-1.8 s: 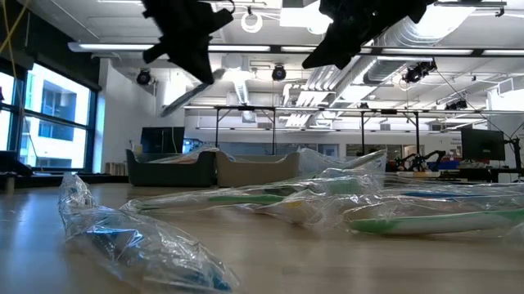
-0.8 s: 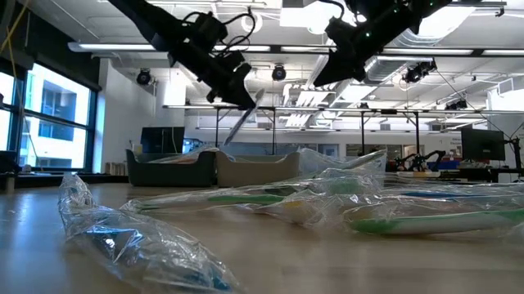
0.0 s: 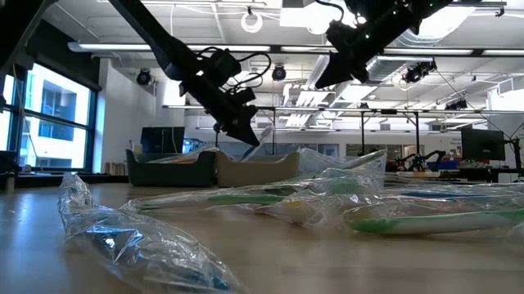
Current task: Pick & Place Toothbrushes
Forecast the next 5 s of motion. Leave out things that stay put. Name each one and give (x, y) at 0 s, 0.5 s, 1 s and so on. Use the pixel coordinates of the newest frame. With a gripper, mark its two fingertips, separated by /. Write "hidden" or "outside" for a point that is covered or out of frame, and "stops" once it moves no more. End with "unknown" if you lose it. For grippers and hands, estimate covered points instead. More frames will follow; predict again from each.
robot's left gripper: (257, 143)/(257, 143) (255, 144)/(259, 144) (264, 122)/(271, 121) (271, 108)/(275, 107) (266, 102)/(266, 102) (266, 107)/(266, 107) (248, 109)/(248, 109) (229, 95)/(229, 95) (231, 75)/(231, 75) (224, 56)/(224, 56) (209, 79)/(209, 79)
robot's right gripper: (316, 88)/(316, 88) (316, 88)/(316, 88) (316, 88)/(316, 88) (320, 92)/(320, 92) (319, 91)/(319, 91) (318, 91)/(318, 91) (318, 91)/(318, 91) (316, 87)/(316, 87) (310, 74)/(310, 74) (310, 68)/(310, 68) (319, 78)/(318, 78)

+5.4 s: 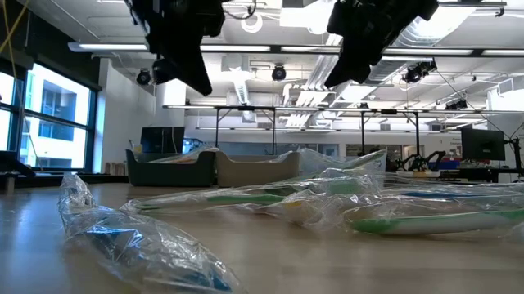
wrapped blue and white toothbrush: (138, 241) (138, 241) (138, 241) (138, 241) (144, 237) (159, 228) (174, 219) (192, 199) (214, 160) (236, 122) (250, 104)
robot's left gripper: (210, 90)/(210, 90) (164, 73)/(164, 73) (105, 133)/(105, 133) (108, 143)/(93, 138) (110, 194)/(70, 193) (109, 217)/(69, 221) (103, 220)/(71, 223) (68, 214)/(67, 214) (116, 126)/(116, 126) (199, 98)/(199, 98) (233, 86)/(233, 86)
robot's right gripper: (326, 86)/(326, 86) (325, 85)/(325, 85) (325, 85)/(324, 85) (324, 90)/(324, 90) (317, 96)/(317, 96) (315, 94)/(315, 94) (315, 94)/(315, 94) (315, 95)/(315, 95) (330, 72)/(330, 72) (366, 23)/(366, 23) (376, 14)/(376, 14)

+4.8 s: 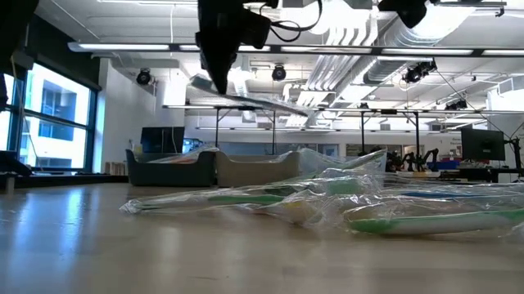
wrapped blue and white toothbrush: (250, 99) (251, 111) (252, 123) (251, 137) (249, 153) (251, 157) stops
robot's left gripper: (220, 92)/(220, 92) (238, 89)/(238, 89) (246, 107)/(246, 107) (248, 141)/(248, 141) (241, 156)/(241, 156) (241, 158)/(242, 157) (243, 155)/(251, 152) (250, 146)/(257, 142) (249, 147)/(256, 143) (247, 140)/(255, 135) (244, 118)/(252, 114)
robot's right gripper: (378, 9)/(377, 9) (374, 22)/(374, 22) (374, 28)/(374, 28) (374, 32)/(375, 32) (368, 37)/(368, 37) (364, 44)/(364, 44) stops

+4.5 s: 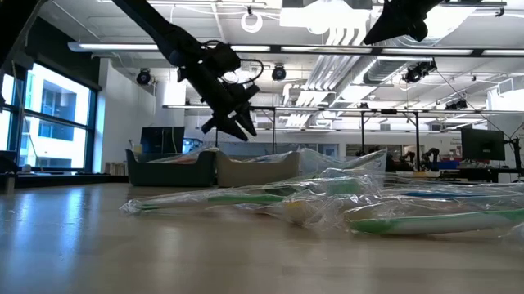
robot's left gripper: (247, 140)/(255, 135) (244, 118)/(252, 114) (217, 99)/(223, 93) (174, 68)/(177, 60) (147, 45)/(149, 35) stops
robot's right gripper: (364, 44)/(364, 44) (364, 44)/(364, 44) (363, 43)/(363, 43) (361, 39)/(361, 39) (358, 33)/(358, 34) (335, 31)/(335, 32) (354, 44)/(354, 44) (416, 76)/(416, 76) (501, 124)/(501, 128) (494, 138)/(491, 139) (483, 136)/(472, 140)

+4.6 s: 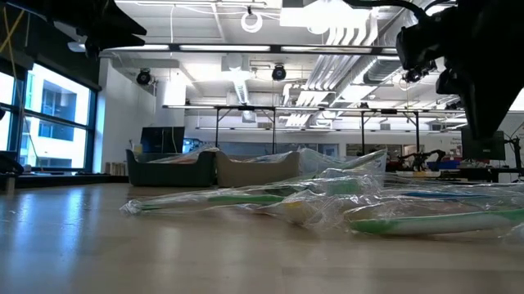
wrapped blue and white toothbrush: (463, 196) (463, 196) (463, 196) (463, 196) (461, 196) (455, 194) (446, 190) (437, 189) (427, 192) stops
wrapped green and white toothbrush: (247, 196) (247, 196) (247, 196) (247, 196) (247, 196) (245, 196) (234, 195) (227, 194) stops
robot's right gripper: (486, 138)/(482, 140) (482, 132)/(470, 139) (503, 128)/(489, 137) outside/(516, 184) outside/(519, 202) outside outside (502, 205)/(500, 207) (454, 184)/(457, 193) (372, 143)/(377, 152) (377, 179)/(377, 179)

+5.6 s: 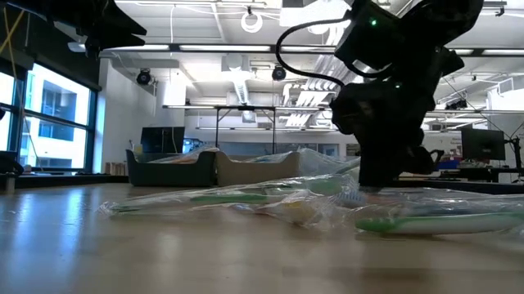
wrapped blue and white toothbrush: (409, 198) (409, 198) (409, 198) (409, 198) (409, 198) (407, 197) (383, 165) (347, 97) (316, 64) (303, 63) (299, 56)
robot's right gripper: (363, 199)/(363, 199) (342, 149)/(342, 149) (359, 153)/(359, 153) (355, 157)/(361, 161) (361, 199)/(369, 200) (363, 207)/(368, 207) (349, 174)/(350, 175) (324, 91)/(325, 92) (303, 58)/(304, 59) (293, 56)/(293, 57) (292, 44)/(292, 45)

